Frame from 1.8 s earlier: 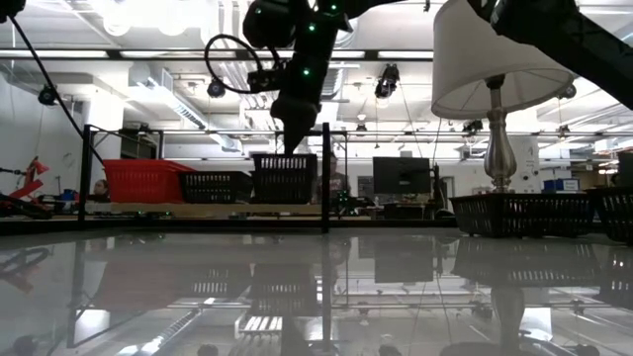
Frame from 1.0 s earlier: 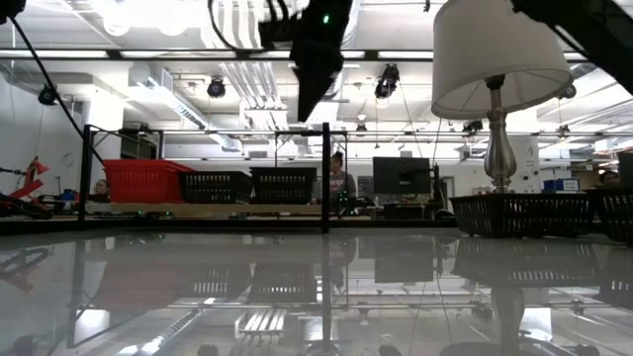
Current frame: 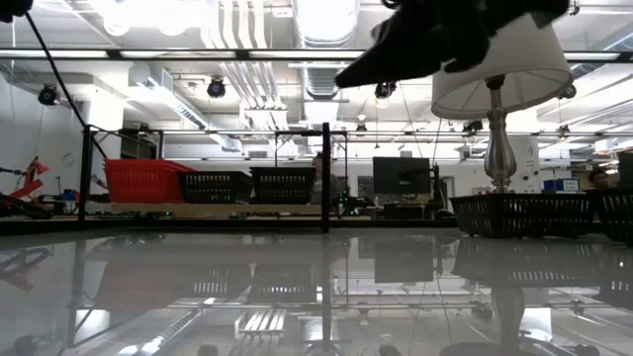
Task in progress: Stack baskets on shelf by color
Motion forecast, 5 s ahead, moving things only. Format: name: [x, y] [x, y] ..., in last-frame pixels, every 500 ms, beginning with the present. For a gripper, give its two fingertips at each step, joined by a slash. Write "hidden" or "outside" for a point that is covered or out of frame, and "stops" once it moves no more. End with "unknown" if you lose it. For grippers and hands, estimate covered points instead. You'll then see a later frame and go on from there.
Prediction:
black plastic basket: hidden hidden hidden hidden hidden hidden hidden hidden [191, 62] [227, 94] [223, 140]
robot's left gripper: outside outside outside outside outside outside outside outside [185, 53]/[185, 53] [217, 84]/[217, 84] [205, 146]/[205, 146]
robot's right gripper: [330, 77]/[329, 77] [377, 25]/[375, 26] [392, 44]/[390, 45] [393, 41]/[391, 41] [393, 43]/[391, 43] [395, 50]/[393, 51] [396, 55]/[393, 55] [386, 83]/[385, 82] [391, 98]/[389, 97] stops

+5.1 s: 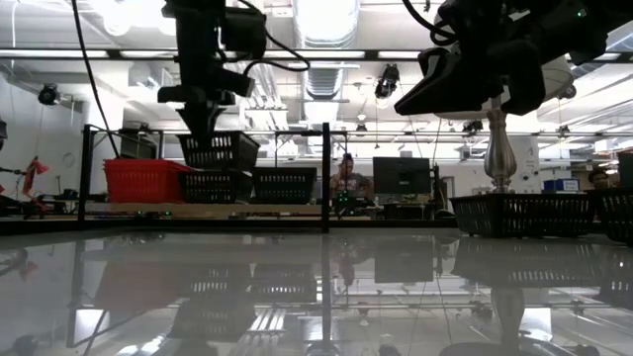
black plastic basket: [220, 150] [217, 160] [220, 159] [218, 168] [217, 177] [216, 183] stops
robot's left gripper: [204, 150]/[204, 150] [202, 160]/[202, 160] [207, 160]/[207, 160] [207, 160]/[207, 160] [208, 159]/[206, 160] [206, 145]/[201, 146] [209, 164]/[207, 164] [201, 173]/[201, 173] [203, 161]/[202, 161] [265, 50]/[265, 50] [252, 48]/[252, 49]
robot's right gripper: [393, 102]/[391, 101] [393, 102]/[391, 101] [393, 102]/[391, 101] [393, 102]/[391, 101] [393, 102]/[391, 101] [393, 102]/[391, 101] [393, 102]/[391, 101] [393, 102]/[391, 101] [395, 106]/[393, 105] [393, 108]/[394, 112] [441, 153]/[451, 153]

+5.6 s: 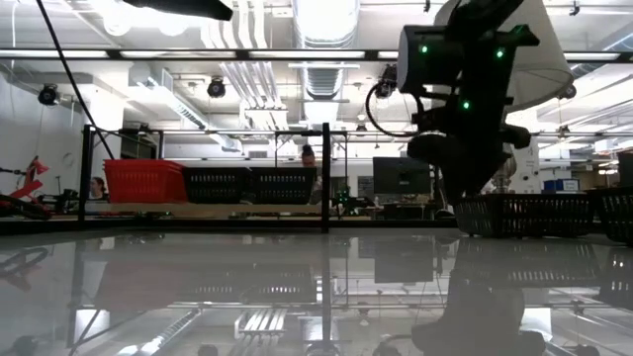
black plastic basket: [522, 215] [499, 209] [421, 158] [327, 62] [292, 56] [272, 114] [282, 144] [286, 151] [286, 153] [285, 170] [284, 180]
robot's left gripper: [229, 14]/[229, 14] [228, 15]/[228, 15] outside outside outside outside stops
robot's right gripper: [445, 208]/[461, 203] [456, 222]/[459, 221] [429, 168]/[429, 168] outside [280, 27]/[280, 27] [261, 104]/[261, 104] [277, 142]/[277, 142] [280, 146]/[280, 146] [281, 146]/[281, 146] [281, 146]/[282, 143] [287, 102]/[287, 104]

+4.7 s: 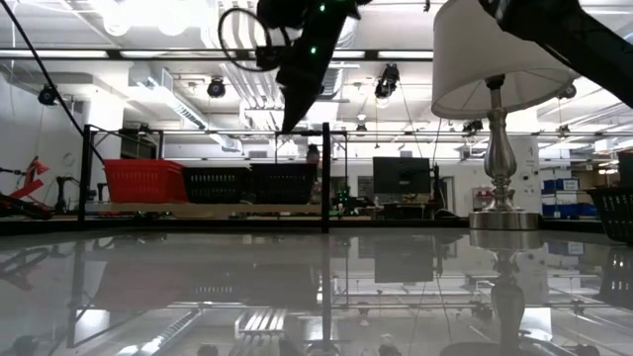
black plastic basket: [625, 215] [625, 215] [625, 215] [625, 215] [625, 215] [625, 215] [605, 193] [447, 137] [256, 74] [241, 106] [227, 141]
robot's right gripper: [284, 131]/[285, 129] [297, 93]/[297, 94] [383, 52]/[383, 52] [577, 44]/[577, 44] outside outside outside [382, 80]/[382, 80] [256, 68]/[257, 68] [229, 100]/[229, 100] [229, 122]/[230, 122]

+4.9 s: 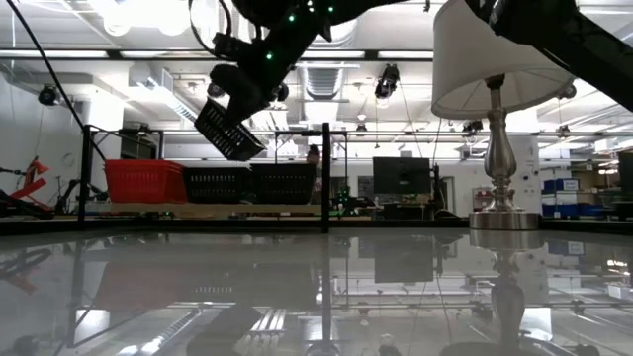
black plastic basket: [229, 132] [219, 180] stops
robot's left gripper: outside outside outside outside outside outside [128, 16]/[128, 16] stops
robot's right gripper: [228, 118]/[228, 118] [228, 132]/[232, 130] [247, 104]/[249, 104] [339, 25]/[339, 25] [454, 24]/[454, 24] [504, 23]/[504, 23] [508, 30]/[508, 30] stops

